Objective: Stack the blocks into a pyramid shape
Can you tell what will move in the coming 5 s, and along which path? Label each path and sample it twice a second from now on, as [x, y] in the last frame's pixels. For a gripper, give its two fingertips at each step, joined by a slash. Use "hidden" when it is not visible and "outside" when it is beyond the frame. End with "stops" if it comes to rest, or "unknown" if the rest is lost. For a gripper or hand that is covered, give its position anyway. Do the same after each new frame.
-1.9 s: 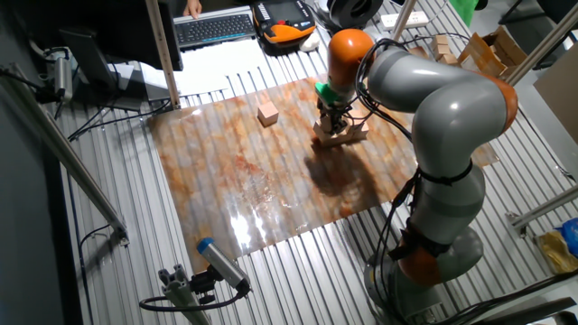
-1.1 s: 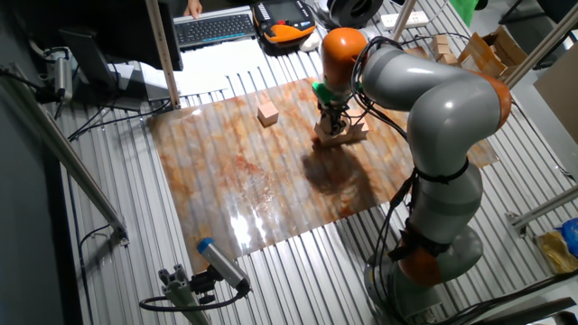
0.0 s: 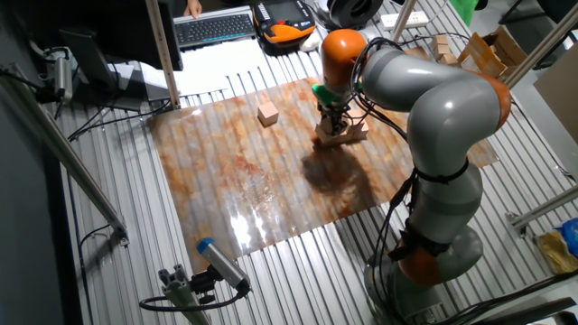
wooden cube block: [328, 132] [328, 131] [329, 131] [331, 129] [334, 126] [337, 125] [339, 124] stops
gripper: [324, 121]/[333, 132] [324, 121]/[333, 132] [324, 121]/[333, 132] [326, 120]/[335, 131] [332, 115]/[341, 126] [335, 115]/[342, 127] [337, 115]/[344, 128] stops

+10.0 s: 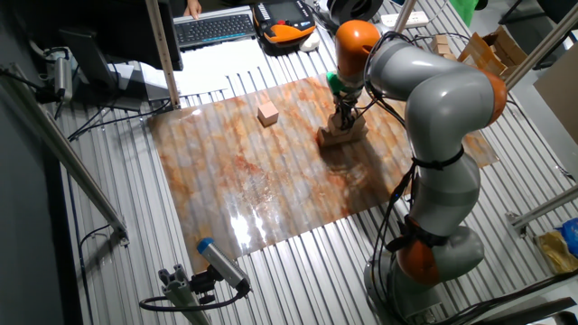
gripper: [337, 115]/[342, 127] [337, 115]/[342, 127] [336, 114]/[343, 128] [337, 114]/[343, 128] [337, 111]/[344, 128] [334, 103]/[342, 121] [329, 104]/[336, 117] [320, 113]/[324, 118] [313, 118]/[313, 118] stops

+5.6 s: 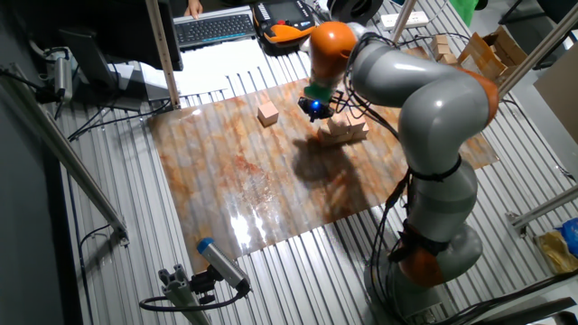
gripper: [312, 119]/[312, 119] [312, 119]/[312, 119] [310, 120]/[310, 120] [303, 119]/[305, 120] [296, 115]/[297, 116] [290, 112]/[291, 114] [282, 106]/[286, 112] [276, 101]/[280, 107] [274, 100]/[278, 106] [272, 99]/[279, 108] [269, 98]/[276, 107]

